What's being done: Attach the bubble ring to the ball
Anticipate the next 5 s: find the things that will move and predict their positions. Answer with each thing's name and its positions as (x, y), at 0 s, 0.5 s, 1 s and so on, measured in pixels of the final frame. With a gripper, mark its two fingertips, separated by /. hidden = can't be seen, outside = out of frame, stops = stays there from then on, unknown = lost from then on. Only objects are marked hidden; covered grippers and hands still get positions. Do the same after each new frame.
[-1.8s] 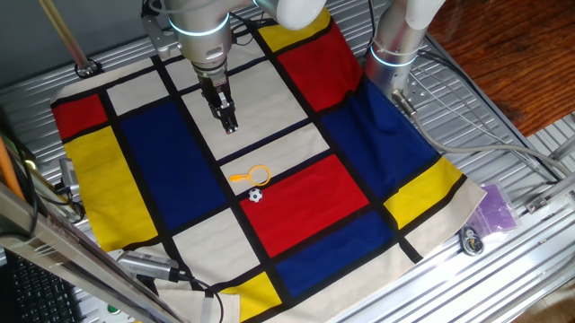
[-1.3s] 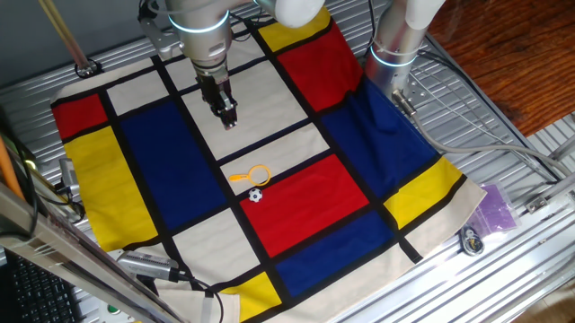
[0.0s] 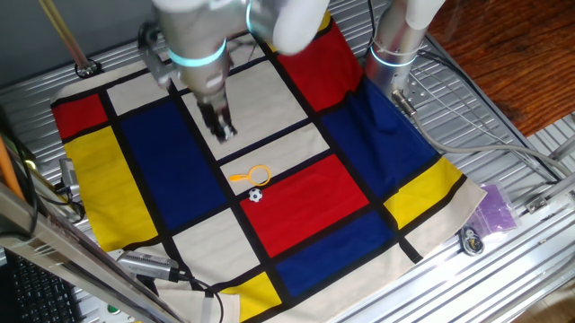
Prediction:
gripper: (224, 143)/(224, 143) (225, 153)/(225, 153) (225, 153)/(225, 153) (220, 143)/(220, 143) (220, 143)/(220, 143) (221, 143)/(221, 143) (226, 155)/(225, 154) (232, 166)/(230, 160) (235, 171)/(233, 165) (237, 176)/(235, 170) (235, 179)/(233, 173)

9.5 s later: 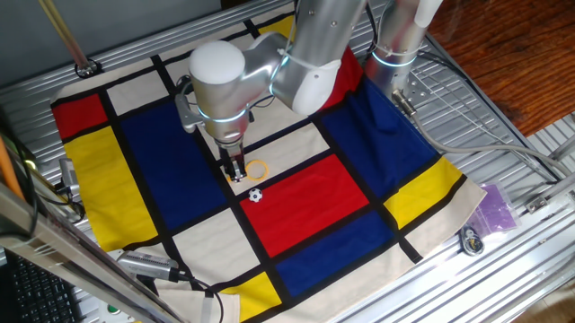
orange bubble ring wand: (249, 171) (240, 171) (242, 183) (245, 190) (247, 193) (249, 194) (249, 195) stops
gripper: (236, 178)/(235, 175) (228, 177)/(227, 173) (227, 189)/(226, 185) (232, 195)/(231, 191) (234, 198)/(233, 193) (235, 200)/(234, 195) (236, 201)/(235, 196) (236, 202)/(235, 198) (237, 202)/(236, 198) (237, 203)/(236, 197) (233, 195)/(231, 189)

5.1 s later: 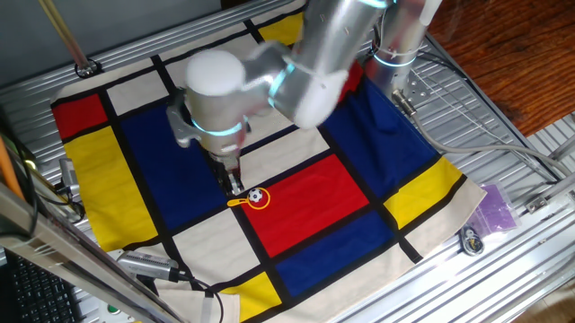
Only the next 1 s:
gripper: (231, 189)/(231, 187) (233, 165)/(233, 165) (231, 131)/(231, 131)

